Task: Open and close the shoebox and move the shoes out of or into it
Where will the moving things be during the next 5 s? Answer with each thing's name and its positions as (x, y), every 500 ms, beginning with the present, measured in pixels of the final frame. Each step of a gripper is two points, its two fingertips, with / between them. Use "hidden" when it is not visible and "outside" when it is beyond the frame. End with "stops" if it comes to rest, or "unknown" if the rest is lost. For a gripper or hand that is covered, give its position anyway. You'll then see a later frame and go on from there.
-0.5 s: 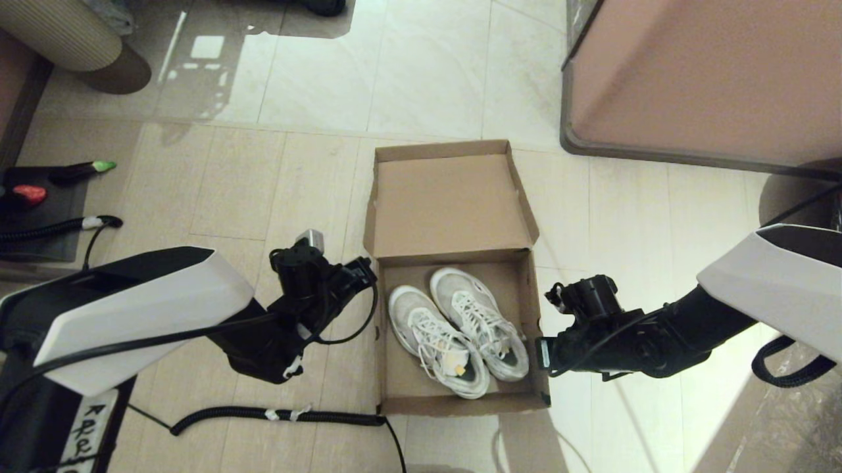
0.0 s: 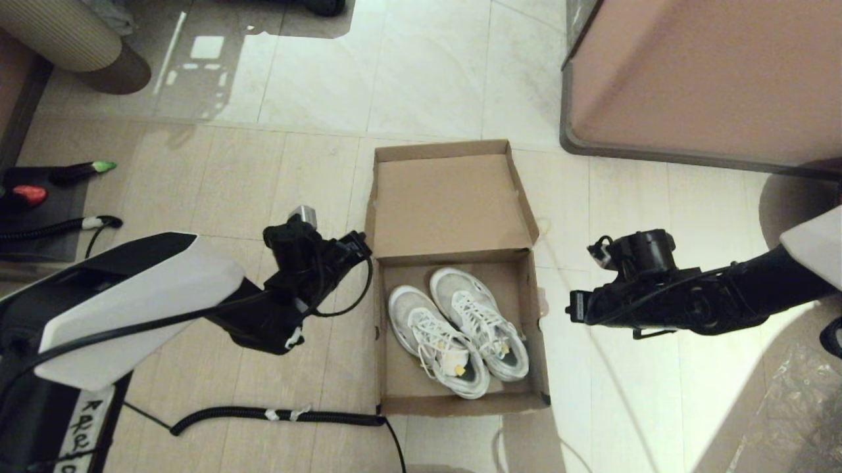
brown cardboard shoebox: (455, 279) (455, 279) (455, 279) (467, 282) (470, 296) stops
white sneaker: (438, 342) (438, 342) (438, 342) (452, 347) (465, 363) stops
white sneaker: (480, 323) (480, 323) (480, 323) (494, 325) (504, 333) stops
robot's left gripper: (363, 241)/(365, 240) (366, 222)/(367, 221) (372, 220)/(373, 219) (374, 223)/(375, 222) (372, 207)/(373, 206) (363, 192)/(365, 191) (344, 220)/(345, 220) (279, 255)/(281, 255) (139, 372)/(142, 372) outside outside
robot's right gripper: (567, 308)/(569, 309) (559, 242)/(560, 243) (535, 239)/(536, 240) (523, 241)/(524, 242) (539, 231)/(539, 232) (549, 226)/(550, 227) (594, 232)/(595, 233) (683, 255)/(685, 255) (810, 453)/(813, 453) outside outside

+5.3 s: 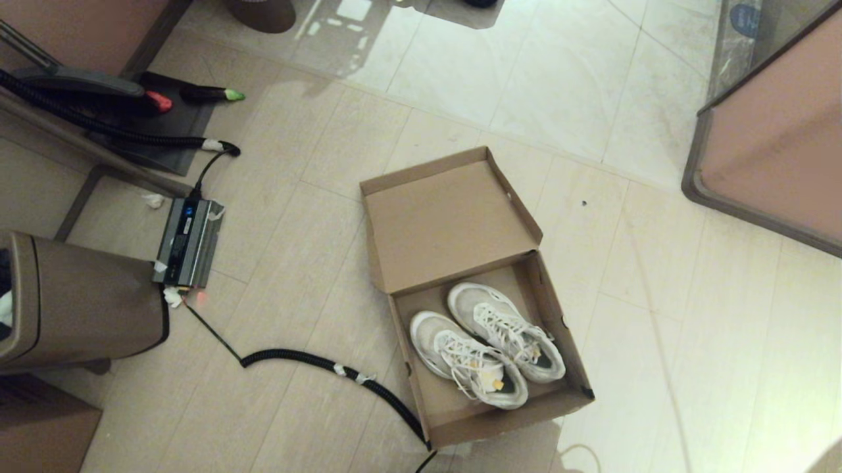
brown cardboard shoebox: (474, 296) (474, 296) (414, 301) (322, 319) (316, 321) (313, 322) (313, 322) (351, 313) (391, 304) (400, 303) (408, 302)
white sneaker: (468, 360) (468, 360) (423, 362) (354, 377) (348, 378) (346, 378) (346, 378) (375, 371) (406, 364) (413, 363) (419, 362)
white sneaker: (507, 331) (507, 331) (456, 327) (379, 332) (373, 333) (371, 334) (371, 334) (403, 330) (437, 326) (444, 326) (451, 326)

